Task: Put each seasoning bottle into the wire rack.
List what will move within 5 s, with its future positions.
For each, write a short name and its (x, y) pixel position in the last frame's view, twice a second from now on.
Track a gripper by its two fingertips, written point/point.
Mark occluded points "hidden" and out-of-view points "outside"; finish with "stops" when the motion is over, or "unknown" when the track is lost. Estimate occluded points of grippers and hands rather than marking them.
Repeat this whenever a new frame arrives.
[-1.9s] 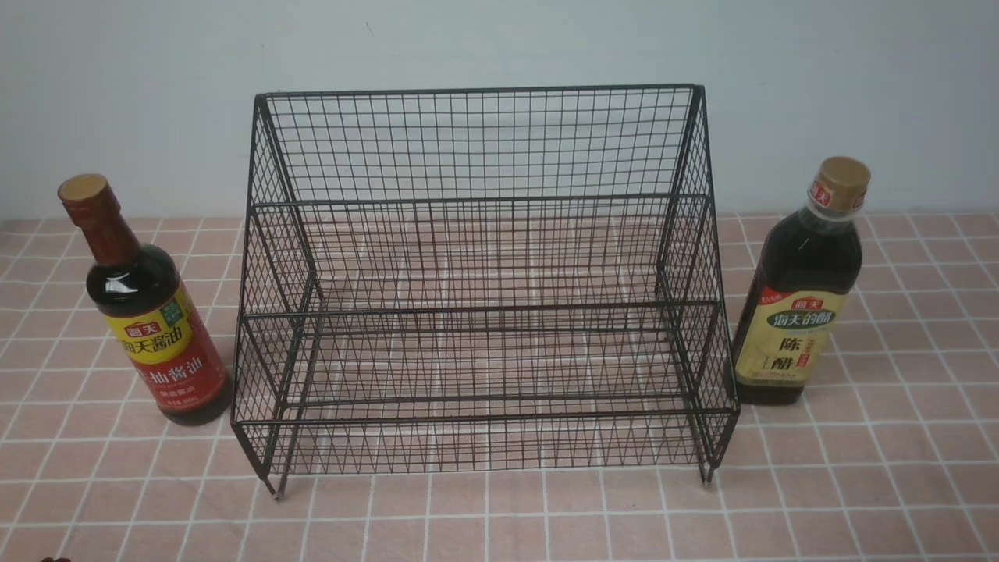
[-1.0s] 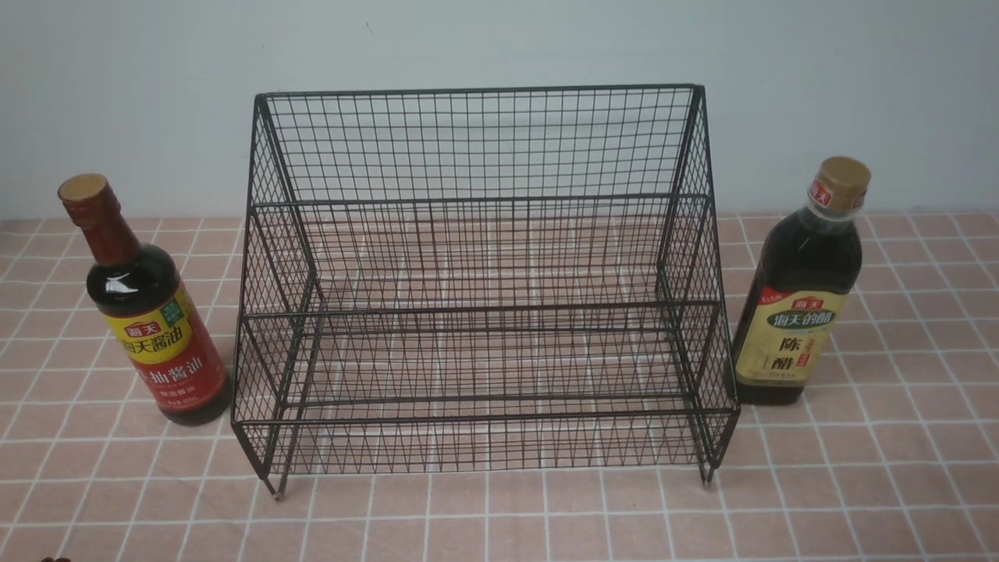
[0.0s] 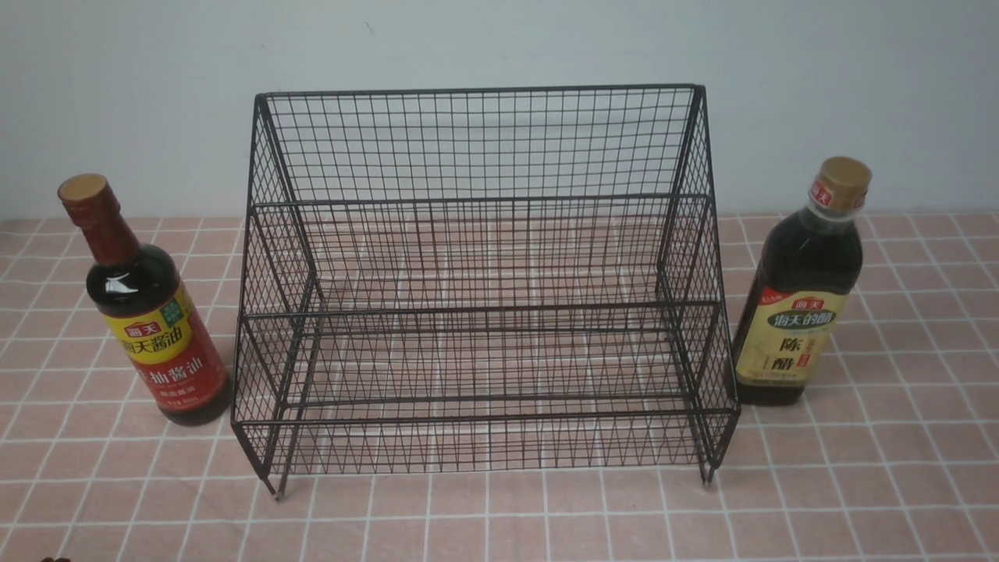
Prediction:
vinegar bottle with pale yellow label: (799, 293) (800, 293) (801, 293) (797, 275) (770, 181) (737, 122) (685, 202) (657, 255) (662, 264) stops
robot's right gripper: outside (967, 128)/(995, 127) (808, 148)/(869, 139) (807, 182)/(851, 175) outside outside (593, 15)/(637, 4) (633, 138)/(676, 128) (625, 136)/(670, 126) (669, 47)/(732, 34) outside

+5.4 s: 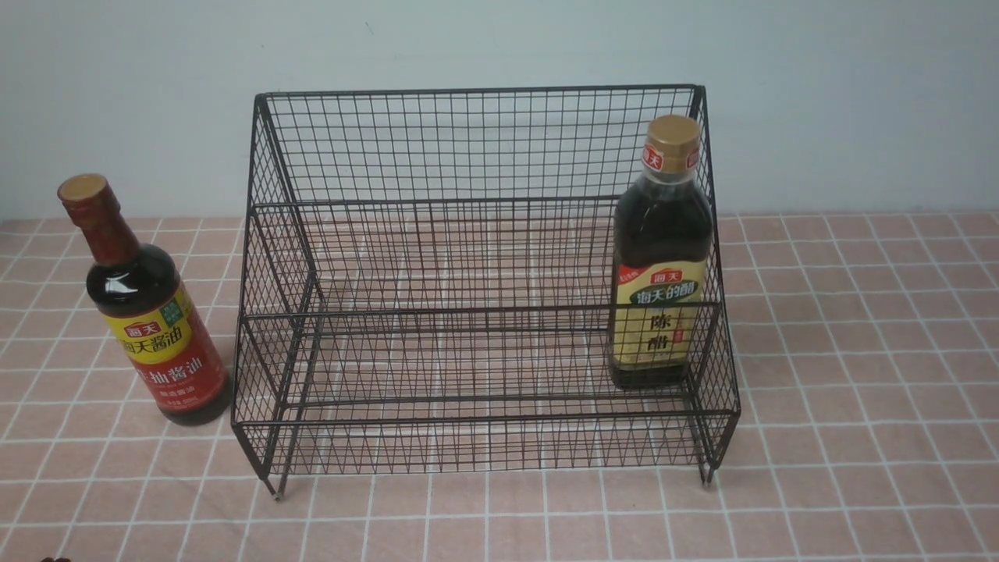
soy sauce bottle with red label: (151, 314) (151, 314) (151, 314) (151, 314) (151, 314) (151, 314) (151, 314) (151, 314) (151, 314) (151, 314) (106, 187)
robot's left gripper: outside outside outside outside outside outside outside outside outside/(104, 96) (59, 181)/(151, 170) (104, 176)/(142, 174)

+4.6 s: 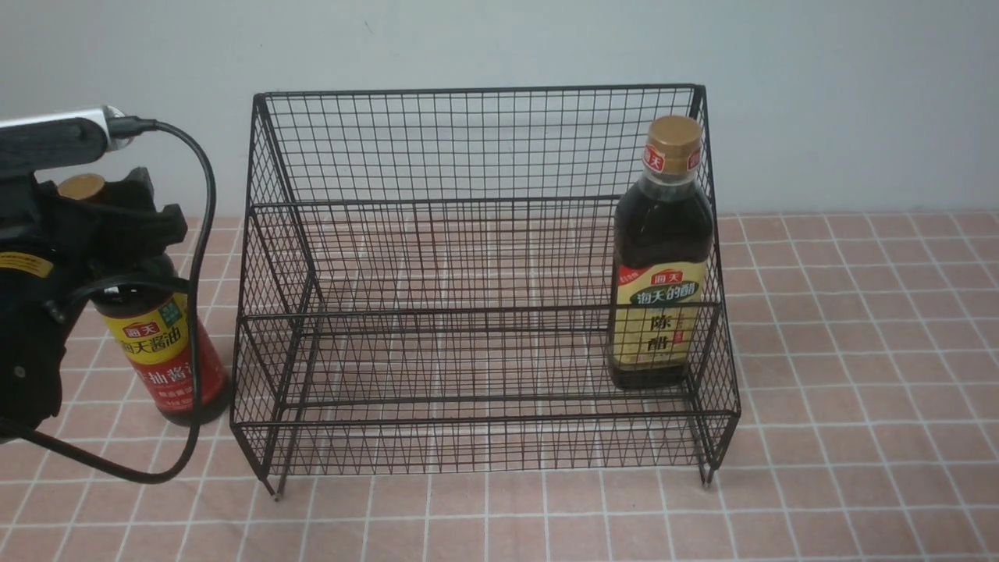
soy sauce bottle with red label: (151, 314) (95, 155) (90, 29) (292, 34) (330, 108) (369, 183) (379, 211) stops
robot's left gripper: (69, 187)/(150, 177) (96, 141)/(137, 141) outside outside outside (396, 85)/(427, 95) (390, 66)/(431, 80) outside outside outside outside

